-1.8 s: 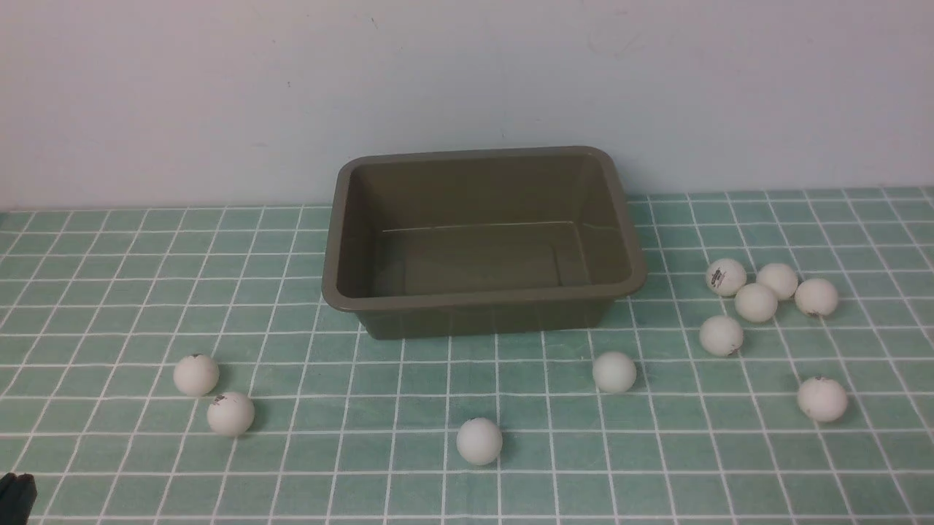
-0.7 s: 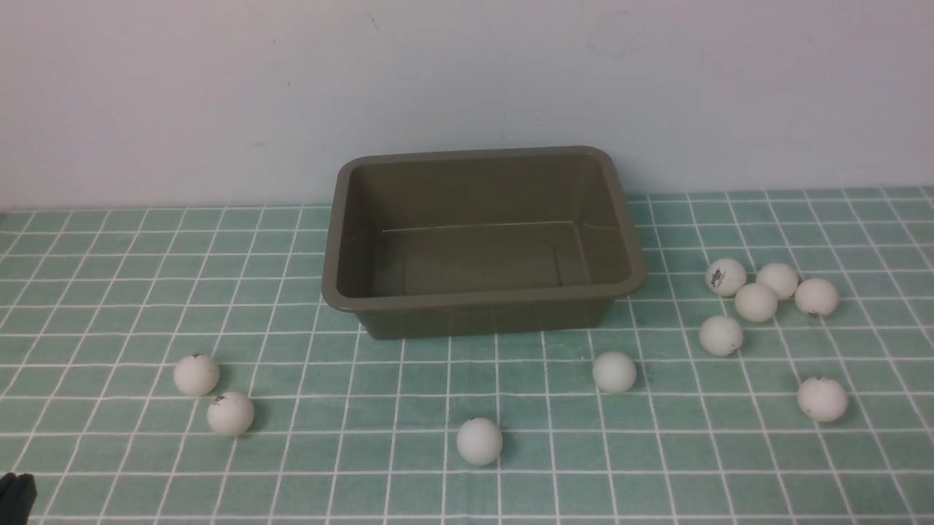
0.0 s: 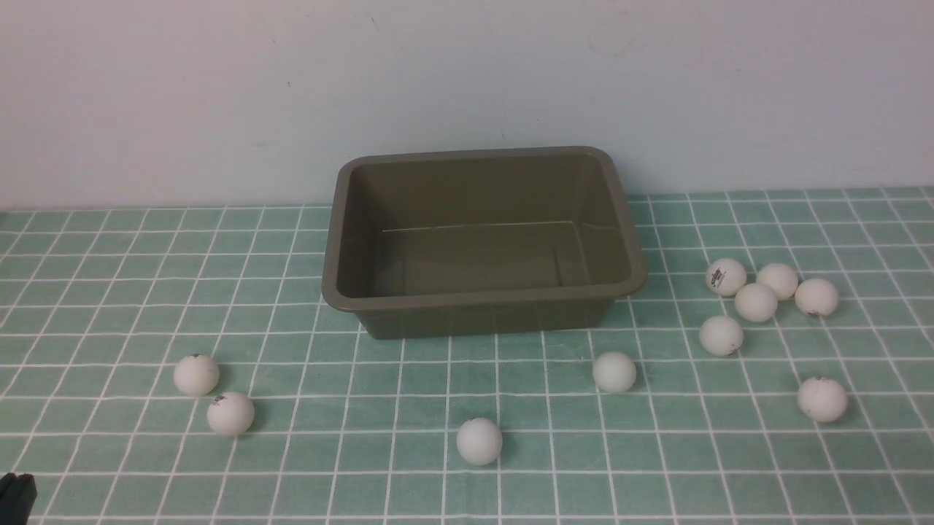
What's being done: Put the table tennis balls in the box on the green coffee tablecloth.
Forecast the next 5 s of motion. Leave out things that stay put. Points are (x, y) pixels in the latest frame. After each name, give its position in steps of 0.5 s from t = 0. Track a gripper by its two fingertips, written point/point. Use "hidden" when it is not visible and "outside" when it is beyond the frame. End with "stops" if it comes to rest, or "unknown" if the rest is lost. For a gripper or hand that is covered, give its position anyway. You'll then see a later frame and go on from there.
right black gripper: outside outside outside outside outside (922, 351)/(930, 330) outside outside (826, 349)/(828, 335) (787, 329)/(803, 318) (809, 355)/(873, 343)

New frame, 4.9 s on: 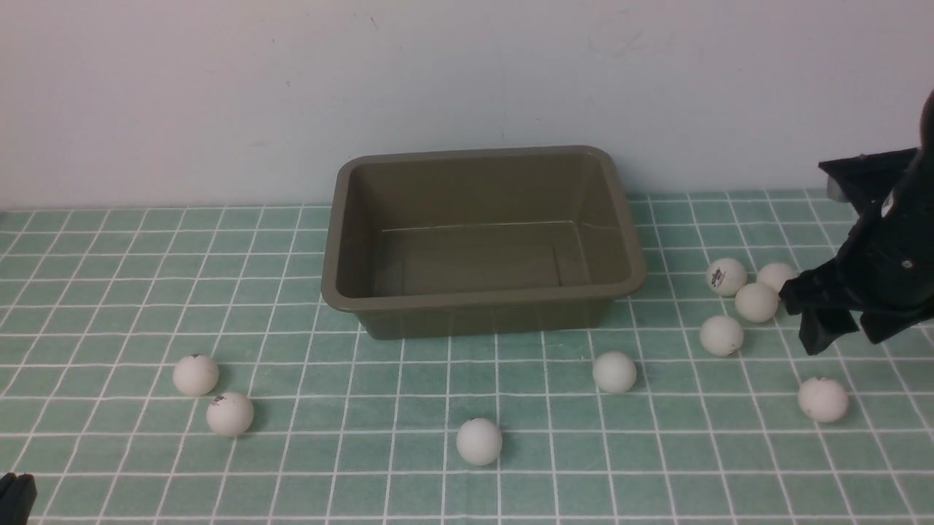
white table tennis ball: (823, 400) (823, 400) (823, 400) (825, 400) (830, 397) (708, 283) (592, 207) (514, 267) (482, 277) (455, 278) (439, 283)
right black gripper: (810, 351)/(874, 340) (805, 369)/(867, 357) (800, 386)/(860, 375) (800, 405)/(857, 392) (803, 411)/(854, 403) (683, 295)/(729, 288) (571, 211)/(610, 204) (525, 225)/(552, 215) (624, 164)/(655, 151) (722, 217)/(788, 199) (698, 269)/(757, 252)

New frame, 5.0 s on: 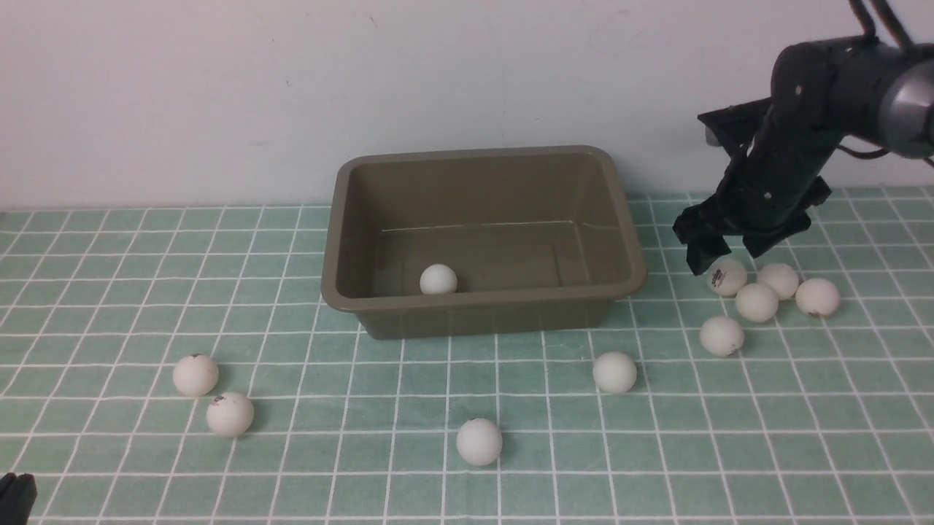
white table tennis ball: (725, 277) (721, 279) (725, 268) (594, 178) (520, 225) (499, 259) (485, 284) stops
right black gripper: (696, 273)/(754, 255) (699, 288)/(746, 272) (705, 282)/(747, 269) (572, 191)/(613, 181) (502, 236)/(539, 222) outside outside (859, 244)/(866, 234) (831, 292)/(824, 280) (821, 310)/(811, 297) (816, 320)/(809, 301)

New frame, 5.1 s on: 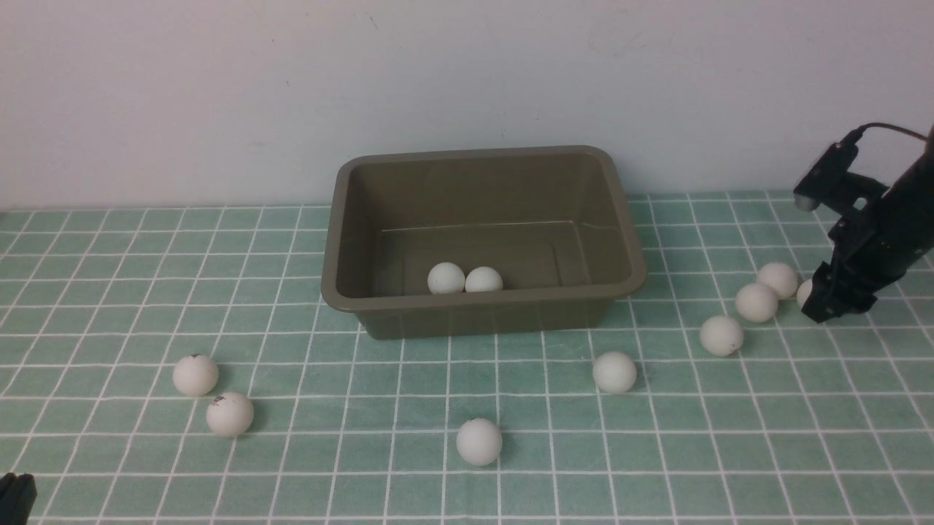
white table tennis ball: (817, 298) hidden (536, 203) (522, 249) (522, 251) (519, 252) (511, 255) (502, 258) stops
right black gripper: (816, 321)/(808, 302) (827, 209)/(819, 197) (534, 229)/(533, 204) (513, 252)/(530, 245) (640, 171)/(624, 151) (772, 154)/(825, 152) (772, 200)/(840, 211) (752, 244)/(816, 261) (750, 265)/(815, 282) (754, 280)/(812, 295) (759, 284)/(807, 298)

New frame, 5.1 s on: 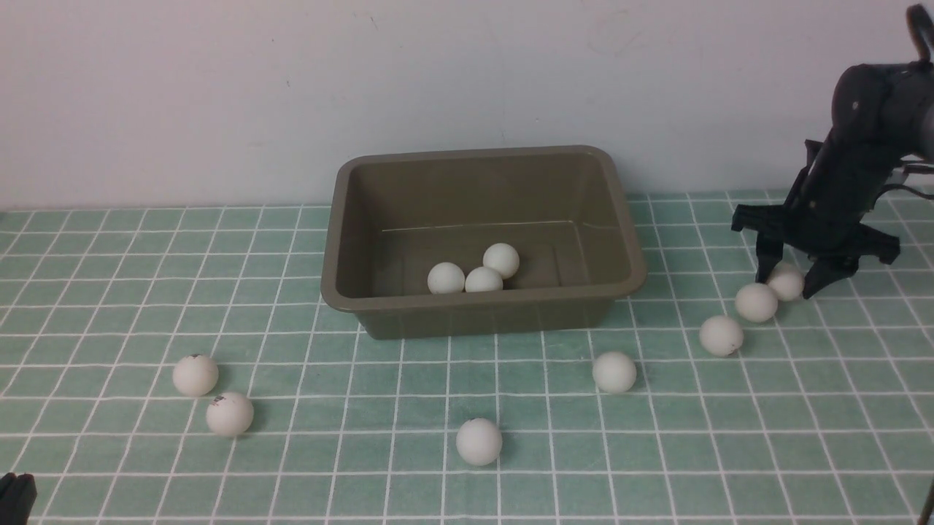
white table tennis ball: (501, 261) (501, 261) (499, 259) (493, 248) (487, 237) (493, 228) (520, 223) (544, 220) (543, 220) (524, 225) (512, 227)
white table tennis ball: (784, 281) (717, 206) (556, 195) hidden hidden hidden (536, 303) (521, 300) stops
right black gripper: (760, 284)/(806, 298) (692, 209)/(738, 221) (549, 196)/(594, 204) (626, 177)/(679, 186) (703, 159)/(764, 168) (743, 187)/(810, 192) (730, 287)/(794, 280) (733, 295)/(797, 286) (736, 299)/(782, 292) (734, 293)/(776, 286) (733, 294)/(773, 286)

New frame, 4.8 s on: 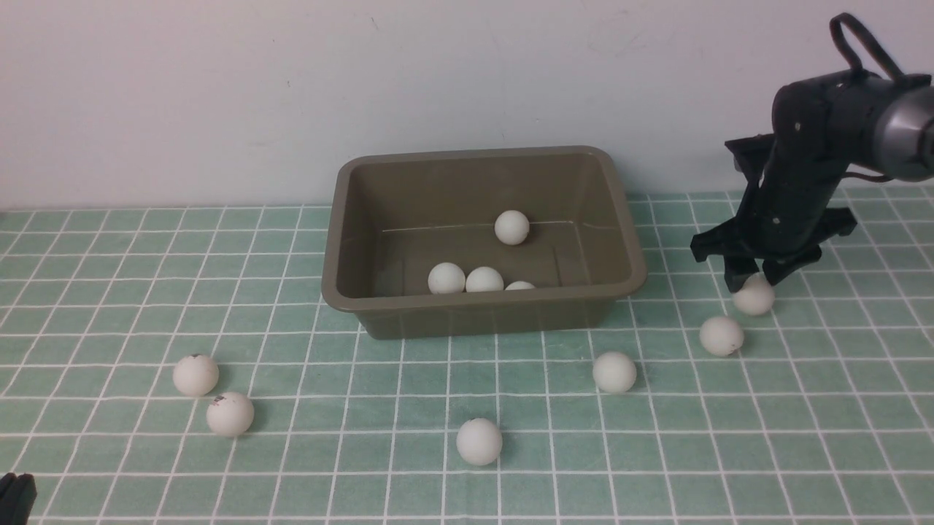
white table tennis ball: (753, 295) (762, 312) (771, 330) (769, 327) (769, 327) (768, 328) (768, 328) (768, 328) (768, 328) (769, 328) (773, 318)
right black gripper: (733, 290)/(772, 283) (734, 299)/(776, 291) (735, 307)/(779, 298) (722, 226)/(766, 220) (734, 254)/(778, 247) (745, 282)/(790, 274) (755, 305)/(800, 296) (755, 310)/(800, 300) (751, 326)/(795, 318) (748, 331)/(792, 322) (752, 322)/(796, 312)

